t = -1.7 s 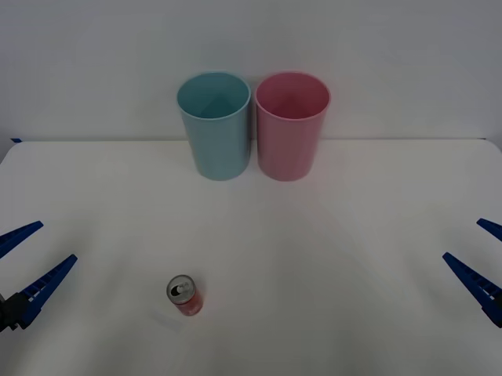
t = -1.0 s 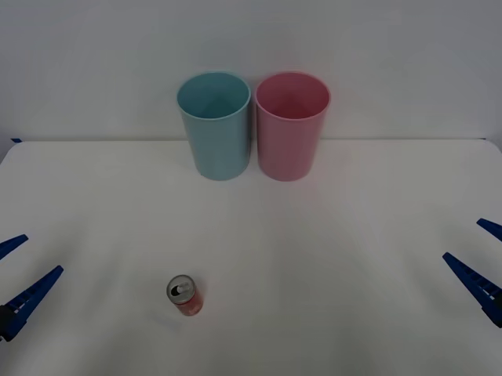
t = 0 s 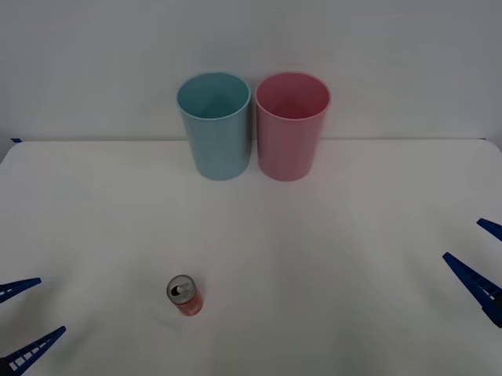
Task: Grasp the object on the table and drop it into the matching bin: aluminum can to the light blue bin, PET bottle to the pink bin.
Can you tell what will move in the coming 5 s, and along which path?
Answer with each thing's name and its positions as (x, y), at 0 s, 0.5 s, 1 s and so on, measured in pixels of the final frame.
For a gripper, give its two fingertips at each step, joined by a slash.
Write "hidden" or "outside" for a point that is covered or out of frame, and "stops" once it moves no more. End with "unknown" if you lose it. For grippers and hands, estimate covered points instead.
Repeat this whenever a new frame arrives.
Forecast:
red aluminum can: (185, 295) (185, 295) (185, 295) (185, 295) (185, 295) (185, 296) (186, 298) (187, 299) (188, 297) (176, 286) (153, 255)
robot's left gripper: (61, 327)/(38, 283) (92, 344)/(73, 296) (130, 342)/(111, 295) (155, 337)/(135, 291) (179, 329)/(158, 285) (191, 323)/(169, 280) (208, 318)/(185, 276) (206, 311)/(190, 282) (202, 296)/(200, 293) (193, 285)/(191, 282) (166, 250)/(164, 248)

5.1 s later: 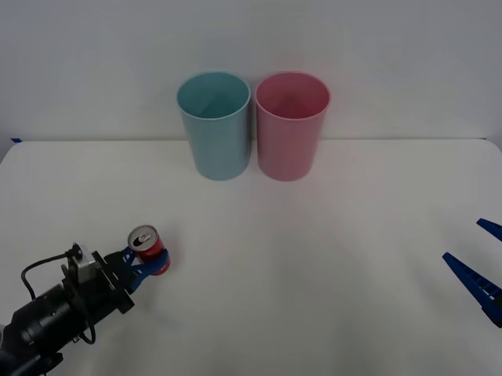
red aluminum can: (149, 250) (124, 204) (104, 156) (107, 106) (131, 68) (163, 50) (192, 40) (210, 75) hidden hidden hidden
robot's left gripper: (163, 244)/(161, 242) (141, 197)/(138, 195) (114, 150)/(112, 149) (120, 95)/(117, 94) (146, 58)/(143, 57) (176, 41)/(174, 40) (209, 36)/(206, 35) (222, 39)/(207, 33) (230, 42)/(193, 31) (201, 51)/(164, 39) (158, 87)/(123, 70)

